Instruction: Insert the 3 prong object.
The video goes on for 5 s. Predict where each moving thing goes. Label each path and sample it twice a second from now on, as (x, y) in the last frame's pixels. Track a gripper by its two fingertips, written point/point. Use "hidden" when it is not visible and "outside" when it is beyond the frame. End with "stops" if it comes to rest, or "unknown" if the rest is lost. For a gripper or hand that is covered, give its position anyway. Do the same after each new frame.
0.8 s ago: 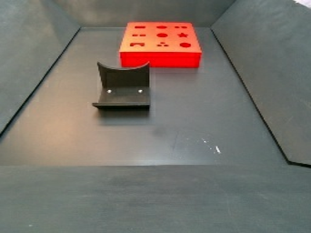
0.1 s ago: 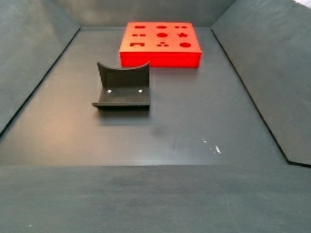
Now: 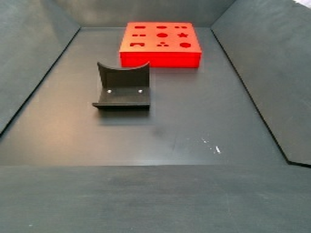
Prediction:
brown three-prong peg: hidden hidden hidden (150, 1) (151, 5) (154, 13) (157, 16) (161, 16) (162, 20) (162, 22) (161, 23)
robot gripper: outside outside outside outside outside (146, 11)/(160, 8) (149, 11)/(163, 8) (152, 10)/(167, 7) (153, 15)/(168, 12) (153, 17)/(168, 14) (152, 19)/(167, 15)

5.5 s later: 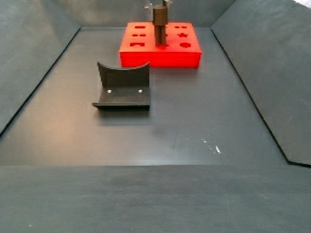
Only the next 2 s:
brown three-prong peg: (160, 25) (162, 25) (165, 25) (163, 27) (166, 35)
robot gripper: (151, 20)/(166, 17) (154, 20)/(168, 17) (156, 21)/(171, 18) (155, 23)/(169, 20) (157, 34)/(171, 31)

